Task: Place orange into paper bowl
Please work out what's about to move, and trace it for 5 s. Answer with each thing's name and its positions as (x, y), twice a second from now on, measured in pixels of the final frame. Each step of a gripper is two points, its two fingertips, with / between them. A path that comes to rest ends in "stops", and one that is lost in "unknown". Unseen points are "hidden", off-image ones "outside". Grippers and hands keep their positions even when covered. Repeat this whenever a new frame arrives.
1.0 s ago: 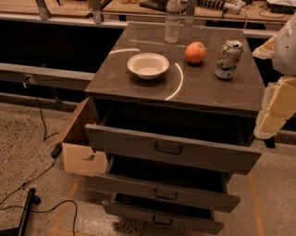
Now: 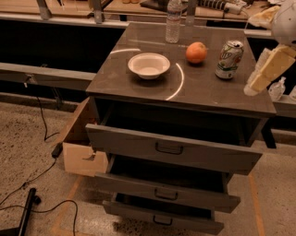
robot gripper with yellow fingers: (250, 92)/(250, 21) (236, 88)/(240, 21) (222, 84)/(231, 20) (211, 82)/(223, 22) (209, 81)/(221, 26) (204, 78)/(217, 28) (198, 71)/(211, 25) (191, 67)/(206, 23) (186, 66)/(202, 27) (183, 66)/(197, 35) (184, 62)/(191, 44)

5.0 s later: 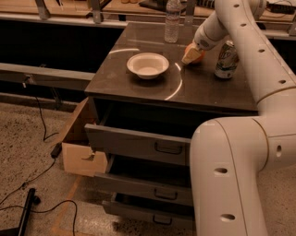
orange: (195, 53) (196, 53) (195, 53) (185, 46) (170, 34) (160, 36) (154, 45) (152, 51) (150, 53) (149, 59) (148, 64)
robot gripper with yellow fingers: (184, 62)/(191, 44) (185, 62)/(192, 45) (185, 62)/(191, 46) (175, 54)/(180, 37) (162, 44)/(165, 24) (153, 46)/(154, 26) (148, 56)/(147, 36) (146, 61)/(145, 41) (142, 64)/(144, 44) (143, 65)/(145, 41) (153, 54)/(157, 29)

